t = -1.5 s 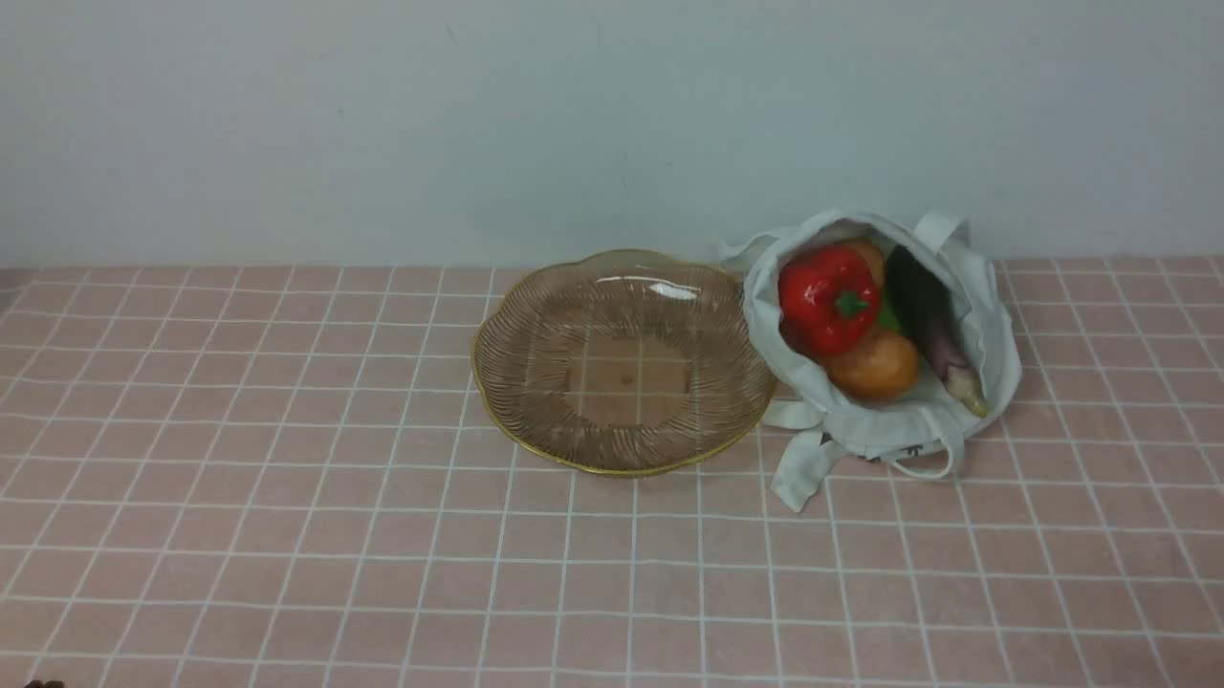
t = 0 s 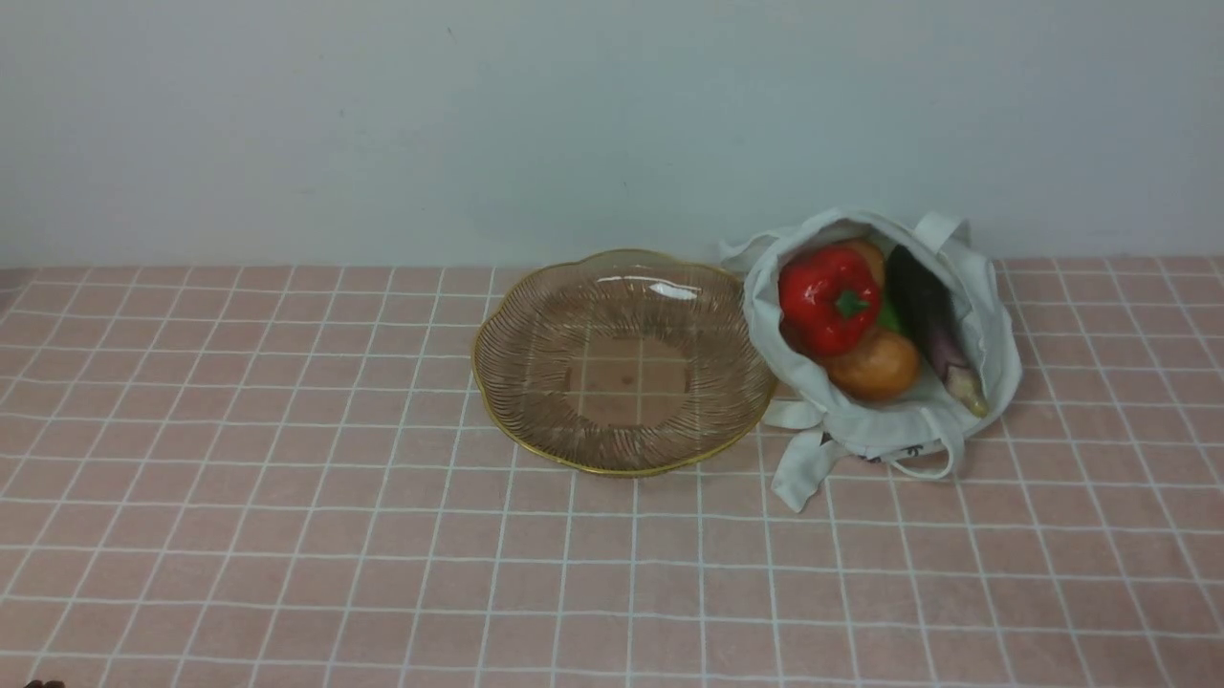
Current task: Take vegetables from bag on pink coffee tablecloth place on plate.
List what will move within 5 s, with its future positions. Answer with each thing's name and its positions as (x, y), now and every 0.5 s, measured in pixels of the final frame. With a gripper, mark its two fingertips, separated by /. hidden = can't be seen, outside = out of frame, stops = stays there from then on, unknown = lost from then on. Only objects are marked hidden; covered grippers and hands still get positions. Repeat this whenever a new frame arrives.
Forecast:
red bell pepper: (828, 300) (828, 300) (828, 300) (827, 302) (823, 307) (825, 312) (846, 242) (729, 267) (641, 321) (684, 370) (692, 380)
robot's right gripper: outside outside (1056, 434)/(1061, 435) (841, 287)/(903, 268) (785, 286)/(864, 268) (783, 289)/(847, 270) (826, 238)/(894, 203) (619, 256)/(688, 232) (580, 306)/(656, 268) (634, 151)/(710, 98) outside

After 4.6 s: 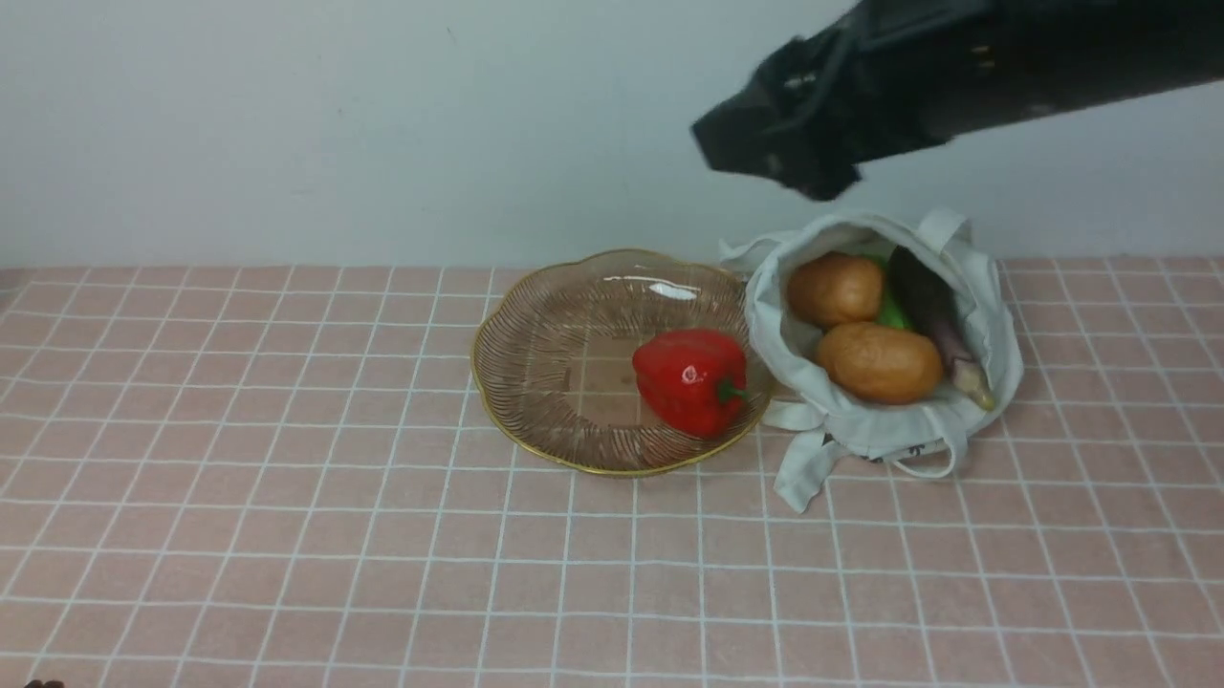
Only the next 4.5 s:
robot's right gripper: (696, 132)/(768, 82) outside outside (1160, 634)/(1160, 634) (1180, 649)/(1180, 649) outside outside outside stops

